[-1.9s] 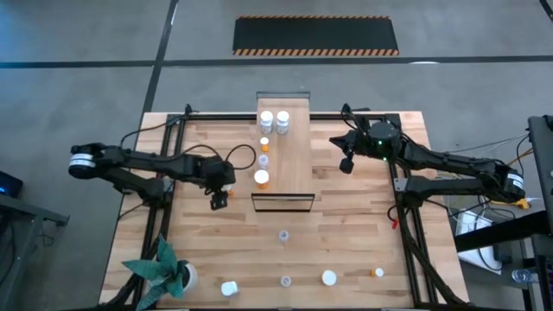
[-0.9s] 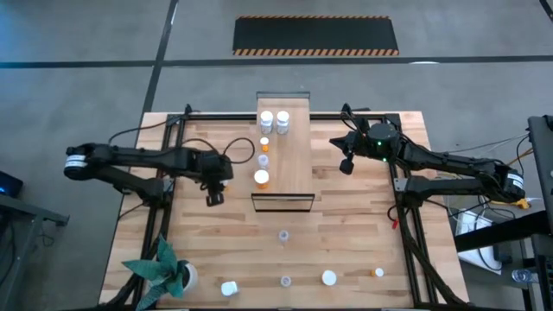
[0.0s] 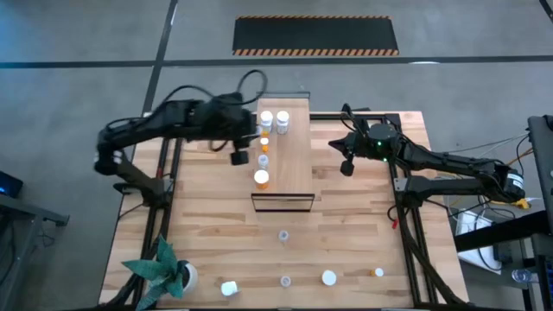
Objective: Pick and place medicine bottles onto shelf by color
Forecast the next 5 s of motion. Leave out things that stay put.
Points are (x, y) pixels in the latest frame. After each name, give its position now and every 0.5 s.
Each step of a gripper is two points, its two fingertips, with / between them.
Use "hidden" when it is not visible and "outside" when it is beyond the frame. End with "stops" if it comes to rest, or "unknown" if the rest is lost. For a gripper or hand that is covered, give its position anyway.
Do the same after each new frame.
small orange pill bottle with white cap: (261, 131) (281, 137) (280, 140) (278, 142) stops
robot's left gripper: (258, 126)/(259, 134) (278, 131)/(279, 138) (276, 132)/(276, 139) (275, 135)/(275, 141) (277, 138)/(278, 144) (277, 138)/(277, 144) (277, 136)/(277, 145) (275, 132)/(276, 142) (266, 130)/(266, 140) (254, 154)/(254, 157) (248, 198)/(247, 201)
robot's right gripper: (328, 142)/(328, 142) (328, 144)/(328, 144) (328, 147)/(328, 147) (328, 147)/(328, 147) (328, 147)/(328, 147) (328, 147)/(328, 147) (328, 147)/(328, 147) (328, 147)/(328, 147) (328, 146)/(328, 146) (331, 141)/(331, 141) (334, 153)/(334, 153)

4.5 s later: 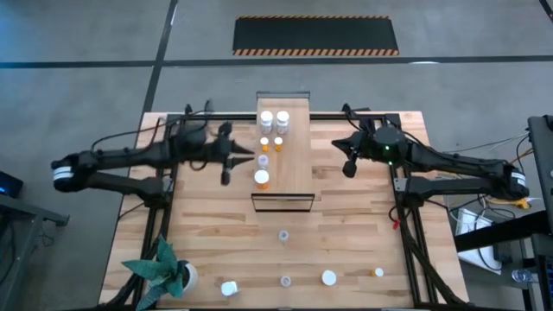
small clear bottle: (283, 237) (283, 237) (283, 237) (283, 237) (283, 237) (283, 237) (283, 237) (284, 222) (286, 198) (287, 177) (285, 170)
robot's left gripper: (254, 154)/(254, 157) (248, 198)/(247, 201) (269, 227)/(269, 230) (279, 228)/(279, 239) (284, 226)/(284, 241) (286, 228)/(286, 241) (286, 228)/(285, 239) (288, 230)/(287, 237) (287, 214)/(286, 222) (287, 163)/(289, 170) (283, 150)/(286, 156)
robot's right gripper: (331, 141)/(331, 141) (334, 153)/(334, 153) (331, 164)/(331, 164) (331, 167)/(331, 167) stops

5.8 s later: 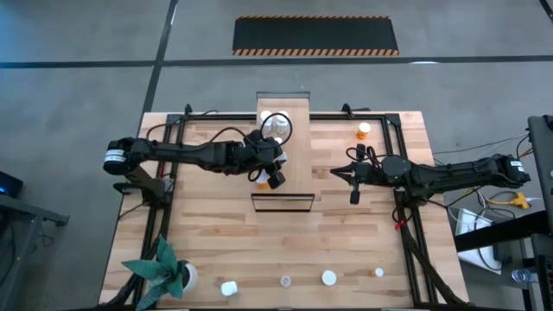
robot's left gripper: (281, 152)/(284, 158) (282, 156)/(285, 162) (280, 153)/(283, 159) (283, 153)/(285, 160) (280, 154)/(282, 162) (281, 154)/(283, 162) (281, 154)/(283, 162) (280, 154)/(283, 163) (280, 147)/(283, 159) (269, 164)/(270, 174) (249, 188)/(249, 189)
robot's right gripper: (330, 170)/(330, 170) (330, 170)/(330, 170) (330, 170)/(330, 170) (330, 171)/(330, 171) (330, 171)/(330, 171) (330, 171)/(330, 171) (330, 171)/(330, 171) (330, 171)/(330, 171) (330, 171)/(330, 171) (330, 174)/(330, 174) (332, 205)/(331, 200)

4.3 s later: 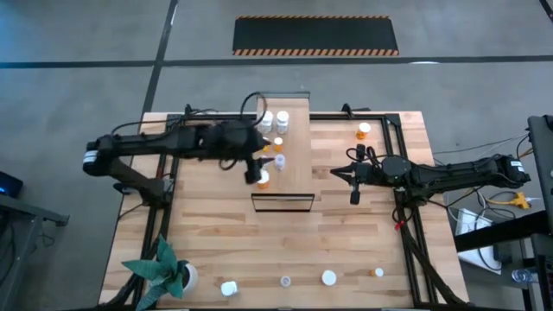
large orange pill bottle with white cap: (328, 277) (328, 277) (328, 277) (328, 277) (328, 277) (321, 262) (301, 225) (282, 188) (281, 184) (280, 180) (280, 178)
robot's left gripper: (272, 145)/(274, 159) (258, 186)/(258, 188) (243, 189)/(243, 189) (244, 190)/(244, 190) (246, 194)/(246, 195) (247, 196)/(247, 196) (246, 192)/(246, 192) (236, 184)/(236, 184) stops
robot's right gripper: (330, 171)/(330, 171) (330, 191)/(330, 190) (331, 234)/(330, 221) (337, 273)/(333, 249) (332, 291)/(327, 269) (329, 288)/(326, 276) (319, 274)/(317, 261) (284, 194)/(285, 181) (280, 180)/(281, 168) stops

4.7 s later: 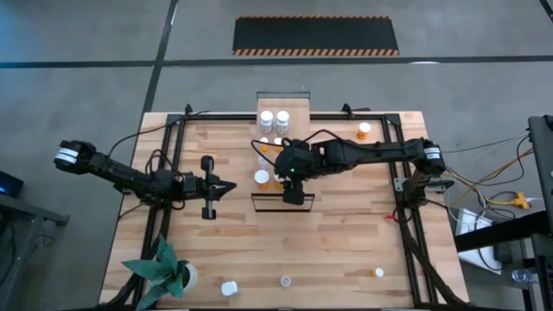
small clear bottle: (286, 282) (286, 282) (286, 282) (286, 282) (286, 282) (286, 282) (286, 282) (286, 282) (292, 258) (301, 219) (299, 179)
robot's left gripper: (236, 185)/(236, 185) (237, 185)/(237, 185) (238, 194)/(238, 194) (242, 197)/(242, 197) (242, 197)/(242, 198) (242, 199)/(242, 199) (242, 200)/(242, 200) (242, 200)/(242, 200) (242, 202)/(242, 202) (241, 203)/(241, 203) (244, 186)/(244, 186)
robot's right gripper: (281, 180)/(282, 169) (279, 183)/(280, 166) (311, 191)/(310, 184) (316, 223)/(316, 222) (313, 275)/(311, 272) (295, 296)/(289, 281) (289, 291)/(283, 277) (285, 292)/(279, 278) (283, 288)/(280, 281) (298, 239)/(298, 229) (295, 165)/(296, 157)

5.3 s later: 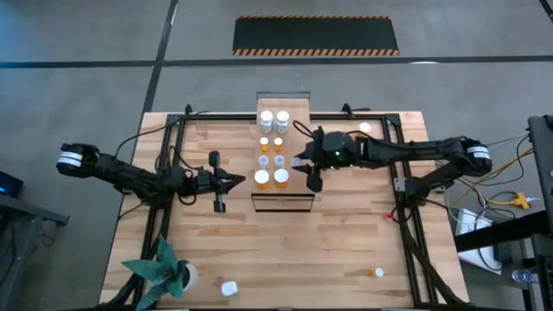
robot's right gripper: (292, 165)/(293, 158) (292, 159)/(294, 152) (290, 160)/(292, 154) (291, 163)/(293, 155) (293, 161)/(296, 150) (329, 139)/(338, 127) (348, 124)/(363, 119) (357, 123)/(373, 121) (355, 126)/(369, 124) (357, 126)/(366, 124) (339, 141)/(347, 135)

